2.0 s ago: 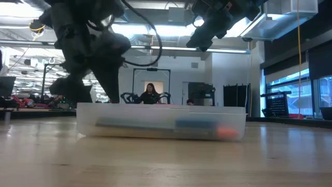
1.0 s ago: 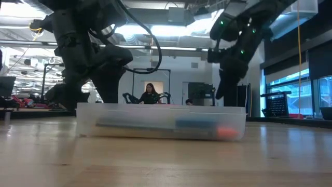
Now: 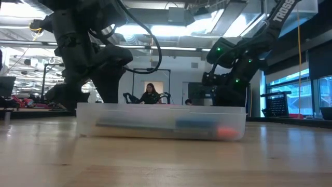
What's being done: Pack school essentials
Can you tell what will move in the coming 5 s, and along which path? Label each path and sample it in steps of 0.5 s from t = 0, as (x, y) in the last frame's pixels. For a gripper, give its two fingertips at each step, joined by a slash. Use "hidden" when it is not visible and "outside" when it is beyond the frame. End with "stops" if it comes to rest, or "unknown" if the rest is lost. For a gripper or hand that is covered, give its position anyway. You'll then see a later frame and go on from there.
translucent pencil box with pink lid: (161, 122) (161, 122) (159, 121) (158, 121) (156, 121) (156, 121) (156, 121) (156, 121) (156, 121) (153, 120) (143, 117)
robot's left gripper: (92, 129)/(115, 119) (92, 129)/(115, 119) (92, 129)/(115, 119) (92, 129)/(115, 119) (92, 128)/(115, 117) (94, 102)/(116, 92) (74, 116)/(103, 110) (72, 126)/(103, 123) stops
robot's right gripper: (207, 126)/(207, 125) (205, 125)/(205, 124) (204, 124)/(203, 124) (201, 119)/(199, 120) (200, 118)/(199, 120) (200, 118)/(199, 120) (200, 118)/(199, 120) (200, 118)/(199, 120) (200, 124)/(200, 123) (193, 118)/(191, 119) (190, 113)/(187, 114)

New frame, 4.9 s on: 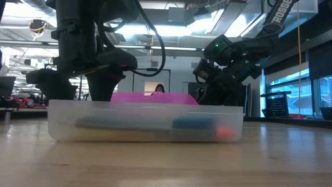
translucent pencil box with pink lid: (146, 118) (133, 115) (117, 116) (107, 116) (104, 116) (102, 115) (100, 113) (99, 111) (95, 111) (90, 111) (89, 111)
robot's left gripper: (72, 126)/(102, 123) (72, 126)/(102, 123) (72, 126)/(102, 123) (71, 126)/(102, 123) (72, 122)/(101, 119) (62, 111)/(89, 111) (67, 91)/(93, 86) (83, 45)/(106, 31) (79, 34)/(99, 24) (81, 34)/(100, 24) (79, 37)/(91, 13)
robot's right gripper: (190, 114)/(187, 114) (187, 106)/(183, 107) (187, 104)/(181, 104) (185, 97)/(178, 97) (185, 96)/(178, 97) (184, 96)/(178, 96) (184, 95)/(177, 95) (182, 89)/(175, 89) (179, 61)/(170, 64) (178, 49)/(166, 53) (175, 41)/(165, 47)

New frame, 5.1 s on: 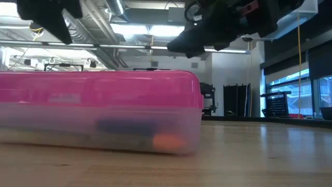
translucent pencil box with pink lid: (89, 111) (89, 111) (109, 112) (124, 112) (133, 112) (133, 112) (138, 111) stops
robot's left gripper: (73, 42)/(82, 18) (71, 61)/(66, 22) (69, 96)/(69, 71) (94, 100)/(103, 84) (106, 99)/(117, 86) (107, 98)/(119, 86) (111, 79)/(120, 62) (107, 34)/(109, 19) (95, 11)/(94, 7) (83, 10)/(83, 10) (75, 6)/(75, 5)
robot's right gripper: (176, 40)/(167, 47) (181, 42)/(173, 49) (181, 42)/(174, 50) (188, 44)/(179, 53) (180, 88)/(173, 93) (173, 104)/(170, 106) (180, 81)/(178, 84) (174, 42)/(174, 50) (175, 43)/(175, 50) (203, 15)/(203, 15) outside

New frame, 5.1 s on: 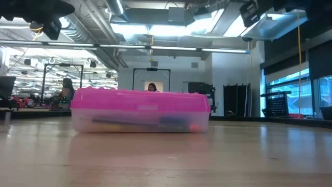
robot's left gripper: (74, 9)/(74, 8) (71, 21)/(71, 21) (72, 25)/(72, 25) (72, 24)/(72, 24) (73, 28)/(73, 27) stops
robot's right gripper: outside outside outside (283, 9)/(283, 9) (280, 19)/(279, 19) (266, 42)/(265, 42) stops

